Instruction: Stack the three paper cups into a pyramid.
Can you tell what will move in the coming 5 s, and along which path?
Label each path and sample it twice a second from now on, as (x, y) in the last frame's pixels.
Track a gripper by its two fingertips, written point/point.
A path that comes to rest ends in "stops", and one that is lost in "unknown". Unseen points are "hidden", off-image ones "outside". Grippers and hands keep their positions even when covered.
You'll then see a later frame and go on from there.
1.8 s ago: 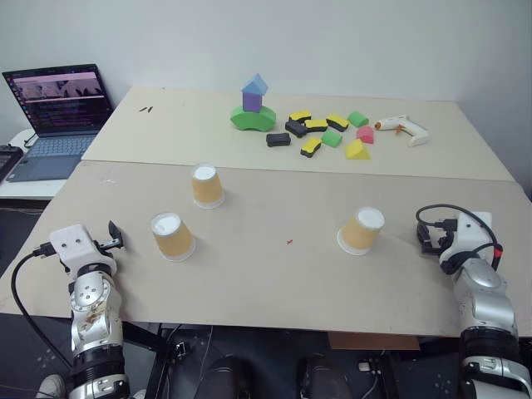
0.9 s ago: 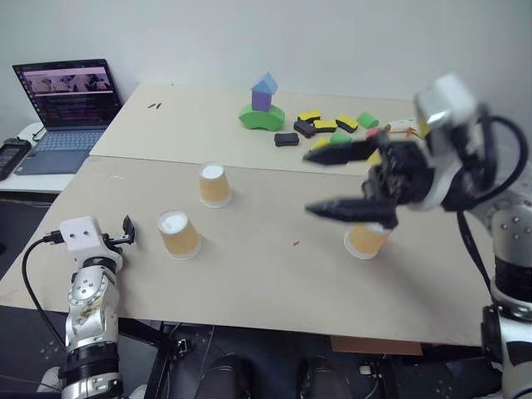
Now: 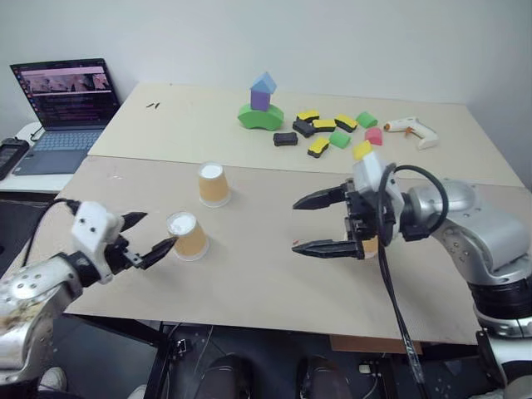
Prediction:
tan paper cup: (187, 236) (187, 233) (190, 233) (267, 219) (285, 225) (291, 228) stops
left gripper: (179, 237)/(148, 214) (206, 230)/(184, 204) (207, 225)/(191, 207) (285, 215)/(271, 191) (305, 225)/(288, 200) (304, 215)/(283, 188) (243, 207)/(212, 196) (224, 209)/(188, 208) (227, 175)/(194, 173) (230, 169)/(198, 168) (229, 165)/(202, 165)
right gripper: (292, 249)/(293, 207) (297, 243)/(303, 203) (300, 239)/(309, 200) (313, 219)/(327, 186) (325, 211)/(344, 180) (329, 209)/(349, 179) stops

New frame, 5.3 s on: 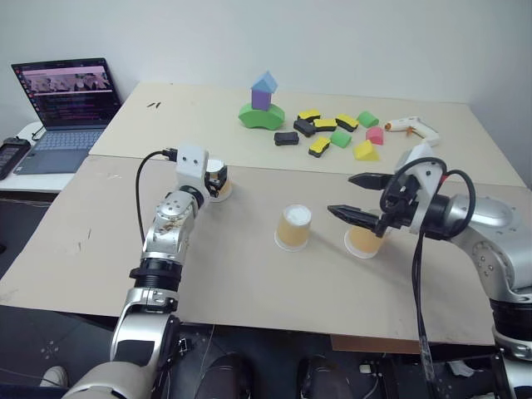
tan paper cup: (293, 228) (291, 227) (295, 227) (306, 222) stops
tan paper cup: (216, 180) (242, 193) (261, 231) (272, 224) (270, 219) stops
left gripper: (226, 165)/(204, 164) (256, 188)/(237, 169) (274, 231)/(264, 206) (286, 225)/(277, 200) (283, 221)/(273, 196) (278, 230)/(264, 197) (262, 218)/(255, 185) (253, 205)/(247, 168) (257, 205)/(250, 169) (258, 201)/(250, 165) (257, 200)/(249, 164)
right gripper: (327, 207)/(348, 180) (329, 207)/(350, 180) (337, 204)/(361, 177) (344, 204)/(370, 177) (346, 203)/(372, 175) (347, 202)/(373, 174) (359, 208)/(385, 182) (398, 233)/(425, 212) (368, 237)/(390, 215) (353, 227)/(374, 205) (354, 223)/(374, 203)

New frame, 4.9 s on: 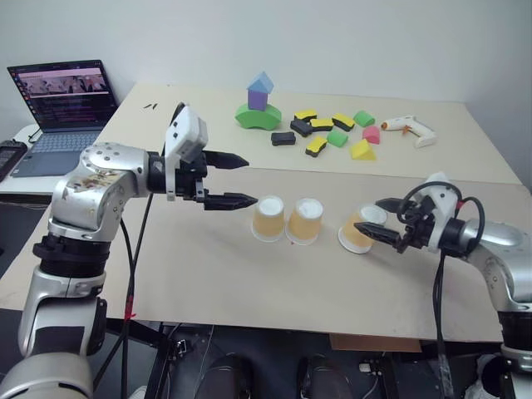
tan paper cup: (362, 229) (360, 229) (359, 229) (359, 229) (360, 228) (357, 215) (342, 193) (315, 187) (290, 182) (288, 184) (288, 186)
left gripper: (258, 200)/(249, 164) (257, 200)/(248, 164) (257, 199)/(247, 164) (257, 199)/(247, 164) (257, 198)/(245, 163) (254, 198)/(243, 164) (252, 200)/(240, 168) (253, 207)/(240, 175) (254, 212)/(240, 181) stops
right gripper: (353, 224)/(375, 203) (354, 219)/(371, 203) (353, 220)/(371, 203) (355, 222)/(377, 204) (356, 221)/(376, 205) (352, 205)/(369, 189) (337, 184)/(351, 164) (309, 176)/(319, 157) (283, 170)/(291, 151) (281, 173)/(288, 154) (279, 180)/(289, 155)

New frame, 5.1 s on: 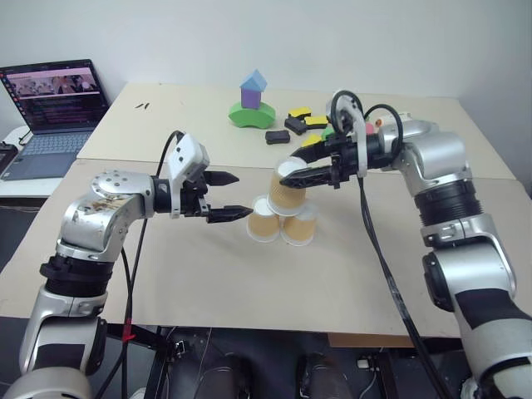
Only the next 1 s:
left gripper: (254, 210)/(240, 180) (249, 186)/(227, 160) (159, 198)/(121, 202)
right gripper: (278, 182)/(290, 155) (322, 50)/(336, 36) (394, 200)/(431, 196)

